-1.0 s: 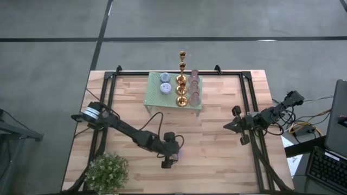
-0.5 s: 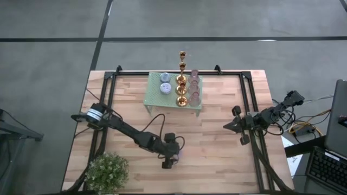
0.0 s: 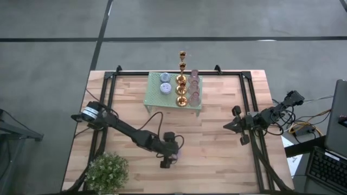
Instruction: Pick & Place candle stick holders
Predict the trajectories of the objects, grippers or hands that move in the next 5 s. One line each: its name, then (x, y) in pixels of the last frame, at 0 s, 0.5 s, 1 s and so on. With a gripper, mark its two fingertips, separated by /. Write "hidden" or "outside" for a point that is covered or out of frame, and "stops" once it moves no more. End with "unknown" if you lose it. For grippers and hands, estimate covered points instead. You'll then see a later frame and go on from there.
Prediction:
pink round candle tin: (175, 154) (171, 133) (167, 112) (165, 99) (167, 100) (167, 99) stops
robot's left gripper: (178, 148)/(177, 160) (172, 125)/(173, 137) (164, 96)/(170, 105) (162, 93)/(169, 101) (164, 93)/(171, 101) (163, 92)/(171, 102) (163, 89)/(171, 100) (162, 94)/(167, 103) (158, 118)/(158, 119) (142, 115)/(142, 115) (134, 118)/(134, 118)

